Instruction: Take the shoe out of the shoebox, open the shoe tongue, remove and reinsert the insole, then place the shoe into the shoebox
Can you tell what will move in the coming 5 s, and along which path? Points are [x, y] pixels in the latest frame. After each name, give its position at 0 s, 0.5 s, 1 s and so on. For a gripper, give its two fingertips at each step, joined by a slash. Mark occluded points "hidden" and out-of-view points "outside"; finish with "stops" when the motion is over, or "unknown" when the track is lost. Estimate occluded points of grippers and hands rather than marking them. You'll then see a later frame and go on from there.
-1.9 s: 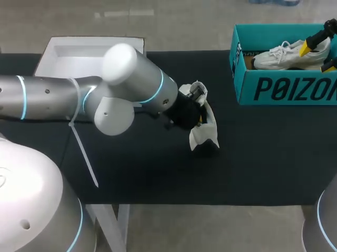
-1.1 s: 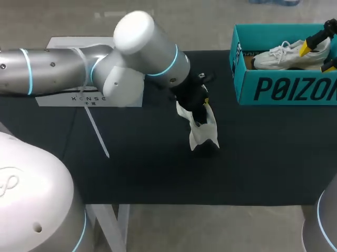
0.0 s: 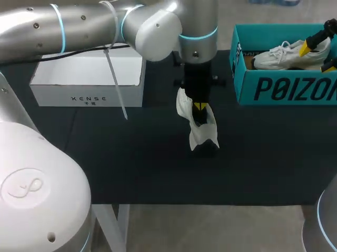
left gripper: [200, 110]/[202, 110] [198, 122]/[200, 122] [196, 130]/[199, 130] [197, 133]/[200, 132] [200, 134]/[202, 133] [202, 132]/[204, 132] [204, 131]/[206, 130] [206, 131]/[209, 130] [208, 128]/[210, 127] [206, 118]/[208, 117] [202, 109]/[204, 109]

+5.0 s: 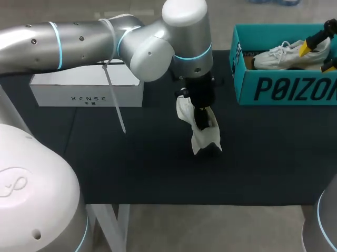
left gripper: [202, 109]/[204, 109] [194, 113]/[204, 111] [189, 115]/[211, 111] [187, 114]/[216, 108] [188, 99]/[214, 92] [191, 87]/[206, 83] [195, 95]/[200, 94] [195, 99]/[197, 99] [195, 103]/[197, 103] stops

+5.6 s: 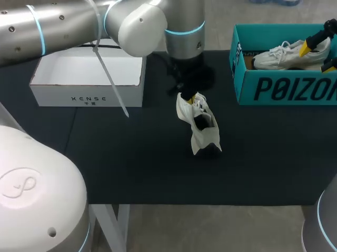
white sneaker with black logo: [200, 121] [200, 121] [200, 121] [200, 121] [200, 121] [200, 121] [200, 121] [200, 121] [199, 121] [200, 116] [202, 102]
left gripper: [191, 104]/[193, 102] [191, 104]/[194, 98] [190, 108]/[192, 95] [196, 122]/[196, 104] [207, 141]/[203, 118] [210, 147]/[206, 124] [213, 154]/[208, 130] [214, 159]/[209, 135] [210, 158]/[208, 141] [209, 150]/[208, 142] [199, 138]/[200, 131]

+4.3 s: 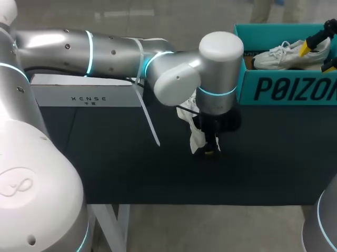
white sneaker with black logo: [199, 120] [202, 108] [203, 96] [207, 87] [208, 77] [200, 63] [190, 52] [183, 47] [163, 48] [141, 37] [129, 34]
left gripper: [209, 154]/[208, 144] [205, 144]/[205, 137] [193, 131]/[195, 125] [188, 121]/[193, 115] [180, 101]/[185, 97] [165, 79]/[171, 76] [151, 61]/[157, 59] [142, 53]/[148, 52] [117, 42]/[125, 41] [94, 33]/[102, 33] [83, 31]/[90, 31]

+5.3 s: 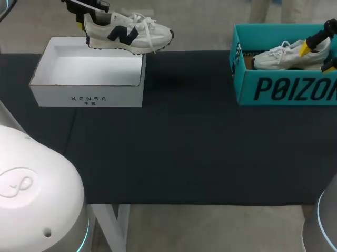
white sneaker with black logo: [127, 33] [100, 39] [96, 51] [93, 63] [91, 69] [90, 74] [89, 77] stops
left gripper: [82, 30]/[89, 30] [55, 35]/[62, 34] [52, 47]/[60, 47] [50, 60]/[57, 59] [48, 67]/[56, 67] [47, 75]/[55, 74] [42, 73]/[59, 75] [37, 67]/[63, 70] [39, 58]/[66, 59] [43, 52]/[71, 50] [48, 54]/[70, 46]
right gripper: [300, 57]/[322, 72] [300, 57]/[322, 72] [300, 57]/[322, 72] [300, 57]/[322, 72] [300, 57]/[322, 72] [300, 57]/[322, 72] [300, 57]/[322, 72] [300, 57]/[322, 72] [300, 57]/[322, 72] [301, 57]/[323, 72] [312, 50]/[329, 66]

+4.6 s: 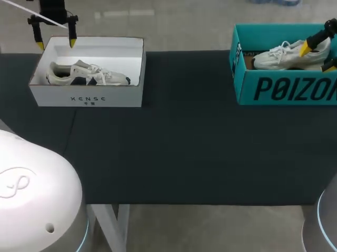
left gripper: [44, 51]/[72, 48] [49, 55]/[70, 46] [56, 58]/[69, 44] [72, 52]/[72, 42] [79, 49]/[72, 40] [79, 48]/[68, 40] [80, 47]/[65, 39] stops
right gripper: [301, 57]/[323, 72] [314, 49]/[331, 64] [326, 42]/[336, 57] [330, 42]/[336, 56] [332, 40]/[336, 52] [332, 36]/[336, 46] [332, 32]/[336, 40] [328, 31]/[336, 37] [321, 35]/[336, 38] [317, 40]/[336, 43] [316, 40]/[336, 43]

